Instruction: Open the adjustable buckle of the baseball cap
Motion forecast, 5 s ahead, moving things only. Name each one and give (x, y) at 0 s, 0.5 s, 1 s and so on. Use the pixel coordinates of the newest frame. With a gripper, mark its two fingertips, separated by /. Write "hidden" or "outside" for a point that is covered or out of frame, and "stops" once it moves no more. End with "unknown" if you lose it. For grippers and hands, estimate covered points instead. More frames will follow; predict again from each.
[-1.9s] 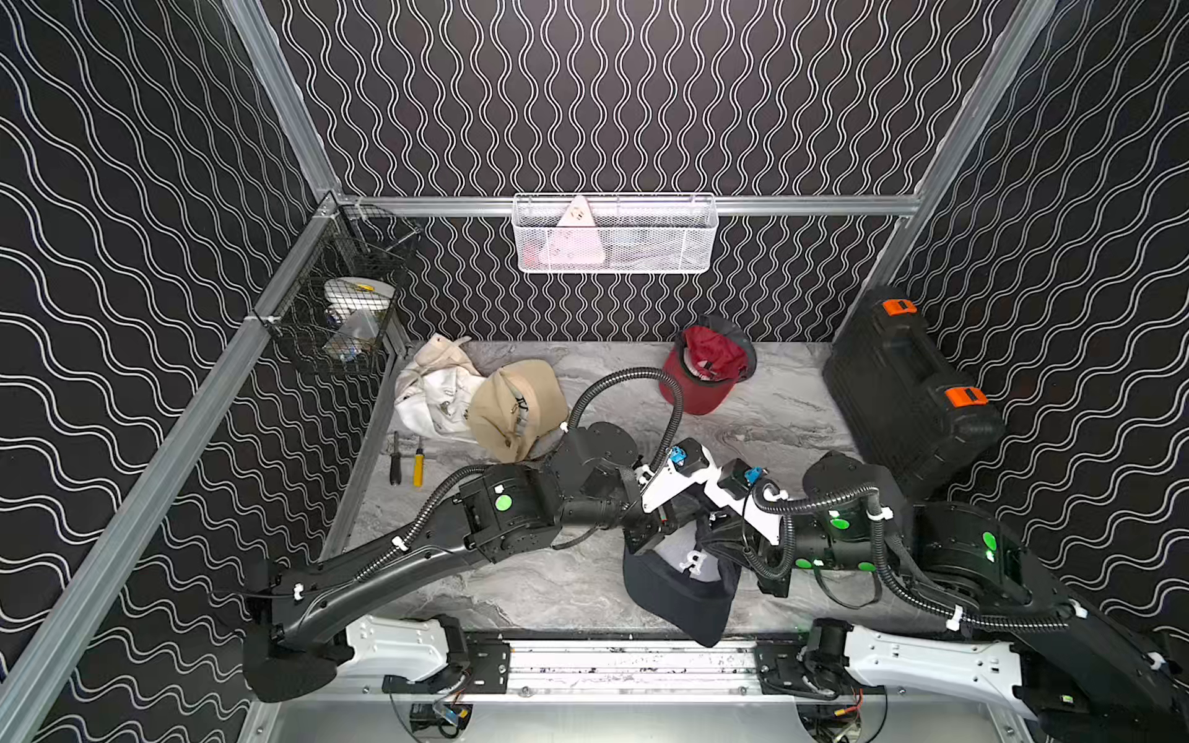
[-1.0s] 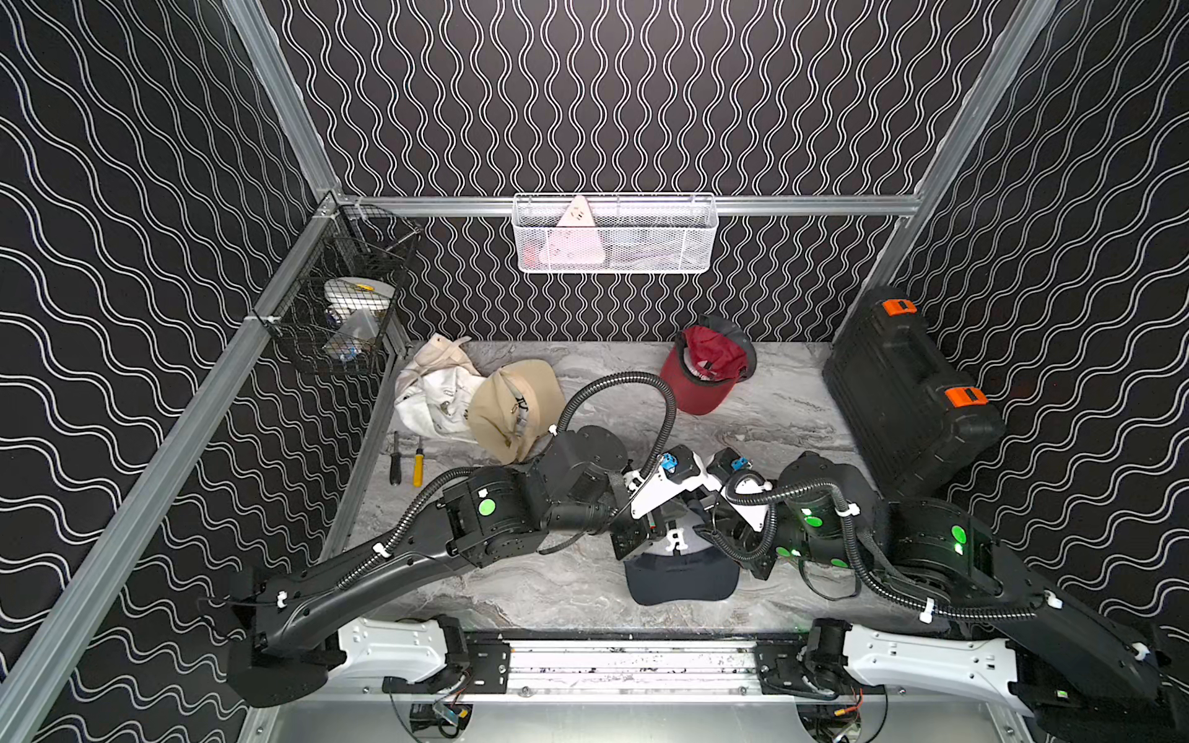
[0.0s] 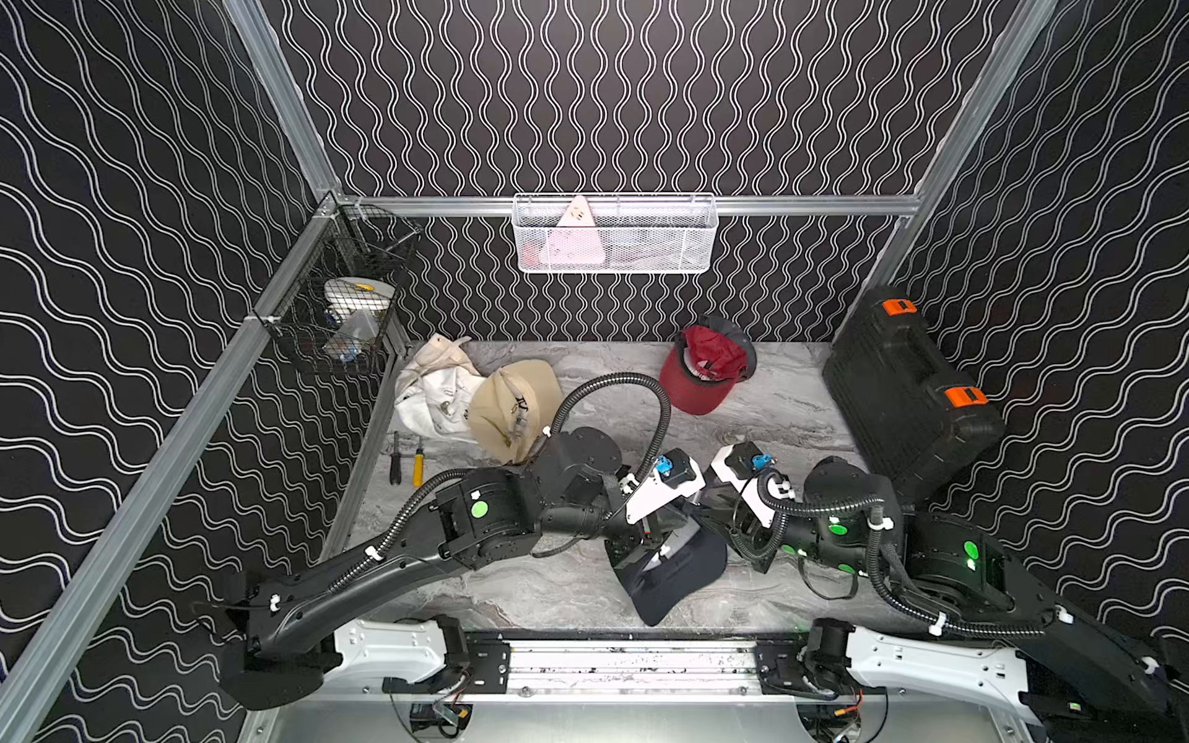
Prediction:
navy baseball cap: (672, 559) (681, 566) (678, 562) (678, 555) (686, 555) (691, 550) (701, 540) (712, 518) (696, 526) (659, 510) (636, 477)
robot's left gripper: (685, 522)/(685, 524) (685, 522)/(685, 524) (685, 515)/(686, 516) (685, 509)/(685, 510) (686, 509)/(687, 511) (690, 513)/(691, 515) (690, 517)/(691, 518) (678, 522)/(678, 524) (669, 501)/(670, 502) (644, 438)/(646, 440) (637, 407)/(638, 408)
robot's right gripper: (695, 510)/(707, 491) (691, 514)/(700, 497) (686, 519)/(698, 499) (694, 516)/(703, 500) (707, 505)/(708, 503) (713, 498)/(715, 496) (733, 482)/(735, 480) (760, 464)/(762, 462) (744, 470)/(746, 468) (707, 493)/(709, 491) (708, 497)/(717, 490)

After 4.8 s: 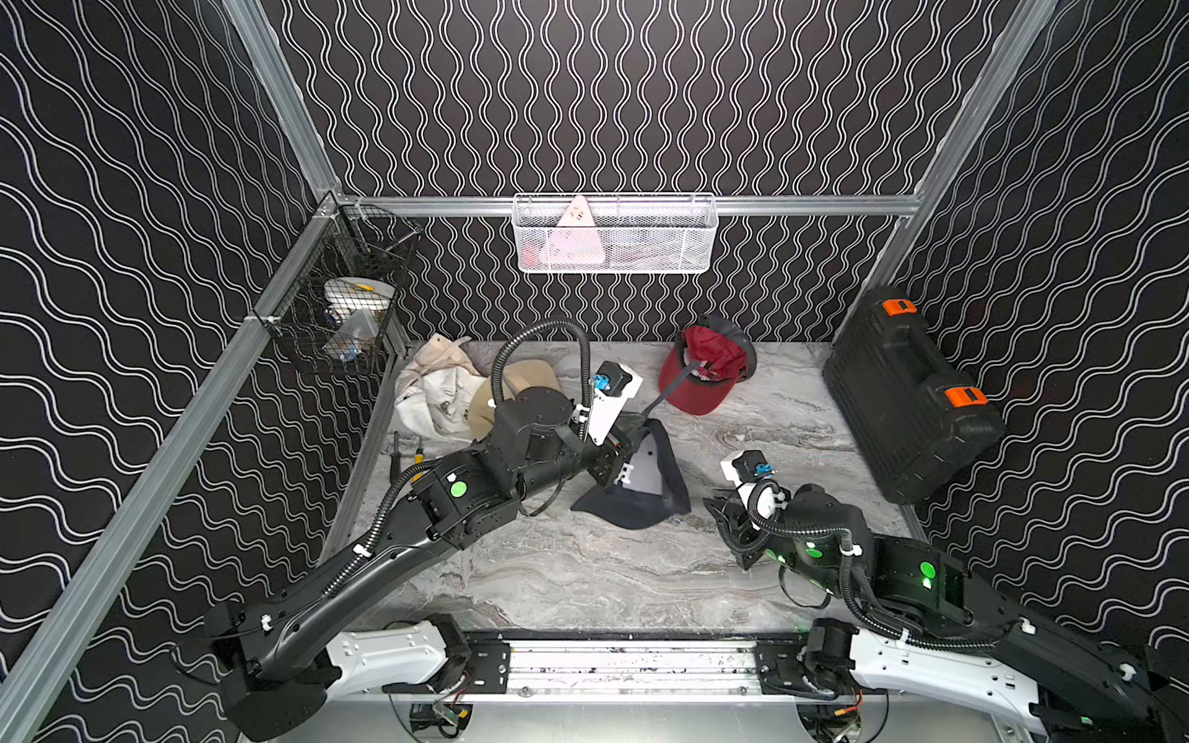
navy baseball cap: (635, 477) (637, 476) (606, 450) (536, 408) (518, 423) stops
red baseball cap: (702, 370) (702, 370) (702, 370) (702, 370) (702, 370) (702, 370) (702, 370) (702, 370) (702, 373) (695, 386) (682, 403)
robot's left gripper: (640, 418)/(641, 419) (631, 396)/(632, 397) (606, 372)/(607, 373) (492, 330)/(497, 330) (539, 341)/(590, 350) (610, 372)/(648, 380) (635, 386)/(667, 391) (653, 385)/(677, 388) (671, 383)/(672, 383) (662, 389)/(663, 389) (650, 426)/(652, 427)
robot's right gripper: (705, 498)/(713, 492) (734, 487)/(745, 480) (750, 489)/(762, 483) (751, 491)/(764, 485) (754, 493)/(767, 487) (764, 491)/(778, 486) (759, 492)/(774, 487) (759, 492)/(774, 486) (760, 492)/(775, 487) (758, 492)/(774, 487) (764, 477)/(789, 473)

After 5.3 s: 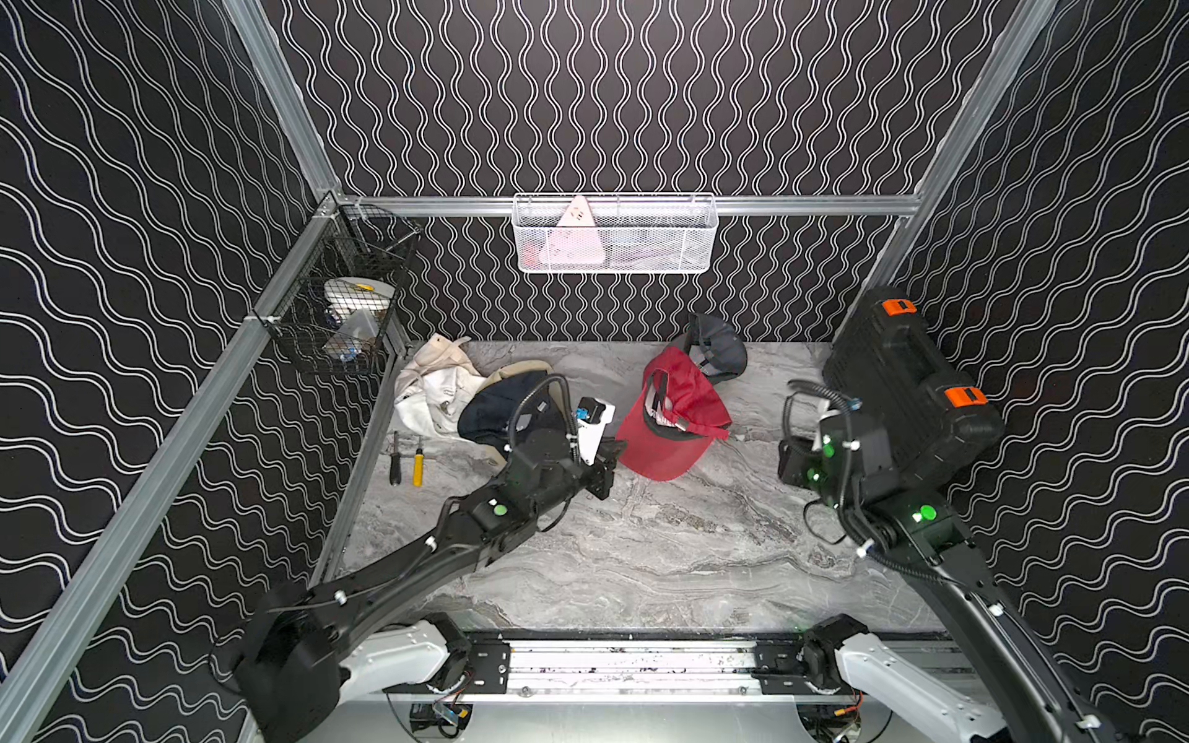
red baseball cap: (671, 416) (662, 422) (660, 430) (665, 439) (668, 441) (675, 447) (679, 449) (695, 452) stops
robot's left gripper: (624, 442)/(626, 443) (606, 454)/(608, 456) (609, 459)/(611, 461) (618, 467)/(620, 469) (604, 459)/(629, 477) (611, 461)/(644, 487) (657, 448)/(694, 482) (676, 433)/(715, 467) (679, 423)/(720, 455) (678, 420)/(704, 438) (678, 424)/(680, 425)
robot's right gripper: (782, 442)/(805, 447) (736, 413)/(750, 422) (715, 415)/(725, 423) (710, 426)/(710, 426) (719, 420)/(719, 420) (725, 417)/(726, 417) (723, 422)/(723, 422) (719, 429)/(719, 429) stops

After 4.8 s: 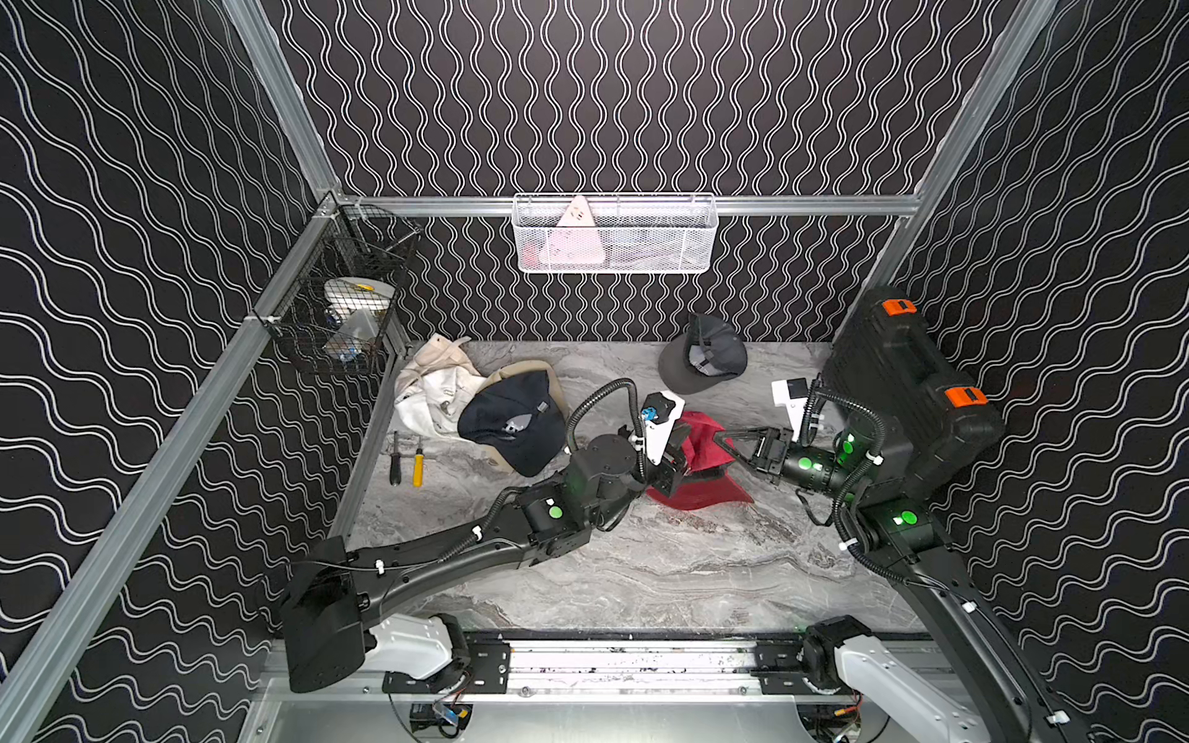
red baseball cap: (693, 461) (687, 455) (691, 449) (691, 435) (691, 429) (691, 429) (688, 426) (692, 428) (701, 435) (689, 453) (661, 500)
robot's left gripper: (688, 427)/(690, 428) (637, 427)/(639, 428) (613, 421)/(651, 448) (622, 449)/(657, 482) (670, 462)/(705, 501) (679, 445)/(704, 468) (678, 440)/(697, 457) (683, 435)/(700, 449) (690, 440)/(692, 442) (684, 443)/(686, 445) (672, 450)/(675, 453)
robot's right gripper: (716, 436)/(717, 436) (726, 430)/(726, 430) (725, 422)/(726, 422) (729, 403)/(729, 403) (725, 402)/(725, 402) (728, 401)/(728, 401) (732, 399)/(732, 399) (733, 403)/(733, 403) (732, 405)/(732, 405) (729, 414)/(730, 415) (730, 427)/(736, 428)

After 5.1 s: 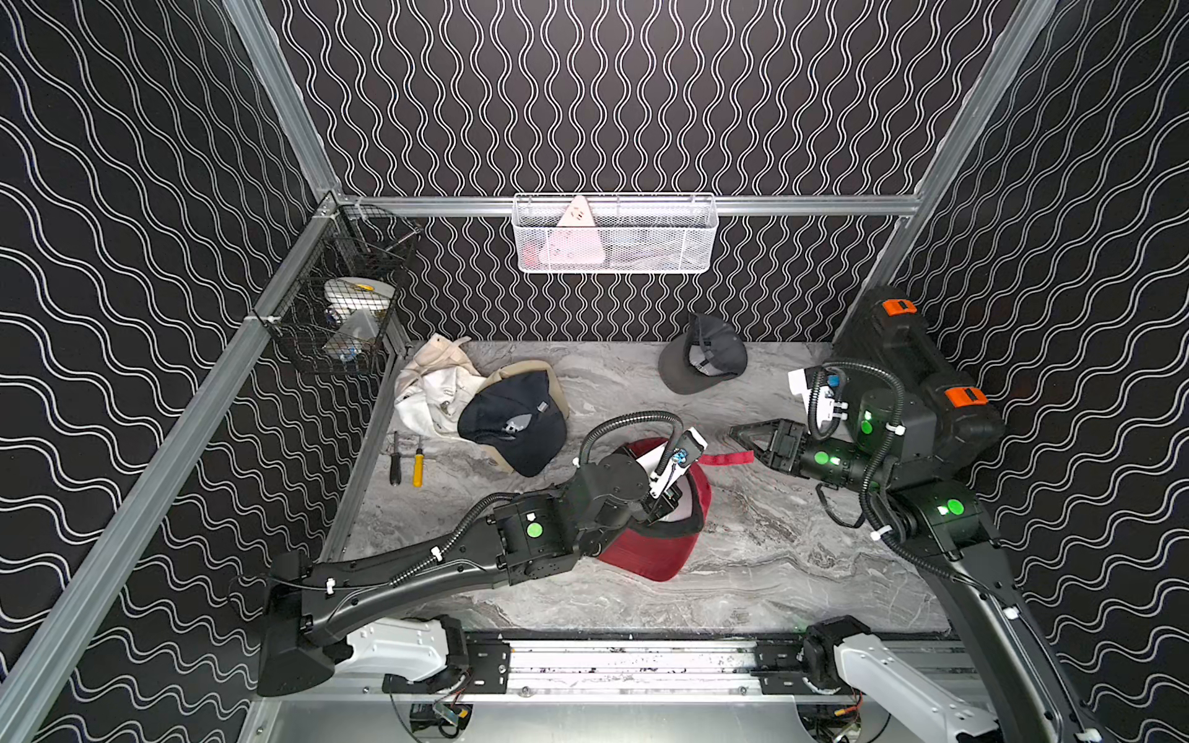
red baseball cap: (656, 509) (669, 483) (672, 490) (673, 483) (683, 492) (677, 491) (687, 496) (689, 498) (694, 501) stops
robot's left gripper: (673, 449)/(676, 452) (674, 446)/(676, 449) (678, 438)/(681, 441) (686, 435)/(688, 438) (687, 439)/(689, 442) (687, 437)/(689, 440) (694, 444)/(697, 447) (706, 447)/(708, 450) (710, 452)/(713, 455) (702, 465)/(704, 468) (695, 468)/(697, 471)
robot's right gripper: (733, 430)/(741, 431) (763, 435)/(778, 430) (750, 469)/(765, 458) (734, 476)/(749, 461) (702, 477)/(721, 459) (694, 467)/(714, 450) (703, 462)/(718, 448) (711, 455)/(720, 447) (718, 453)/(721, 450) (728, 445)/(729, 445) (741, 437)/(741, 437)

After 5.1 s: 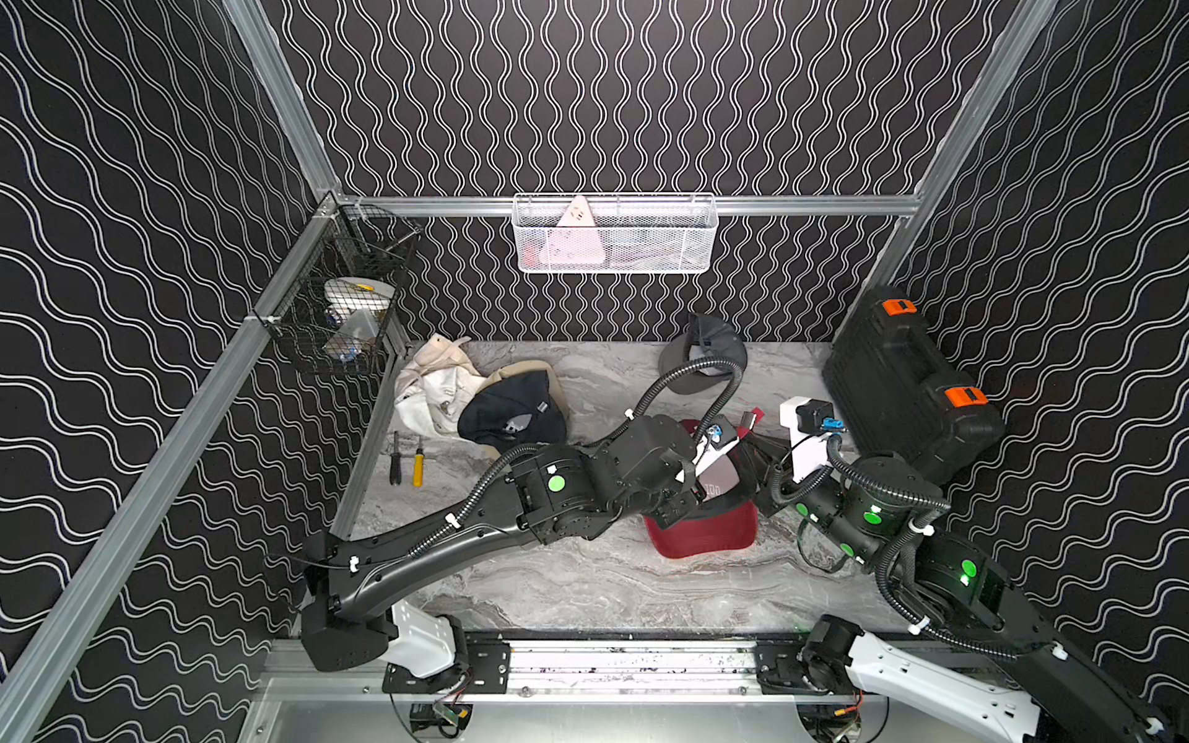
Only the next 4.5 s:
red baseball cap: (700, 494) (707, 490) (706, 488) (692, 495) (659, 524) (639, 520) (626, 491) (599, 477) (577, 447) (557, 430)
robot's left gripper: (694, 469)/(696, 472) (689, 472)/(691, 475) (685, 474)/(687, 477) (668, 457)/(671, 460) (659, 461)/(661, 463) (649, 447)/(651, 449) (633, 423)/(636, 425) (608, 404)/(611, 406) (580, 375)/(583, 376) (554, 352)/(556, 353)
robot's right gripper: (744, 434)/(745, 434) (754, 429)/(755, 428) (758, 427)/(758, 427) (748, 432)/(749, 432) (714, 458)/(726, 454) (724, 462)/(741, 456) (733, 465)/(750, 460) stops

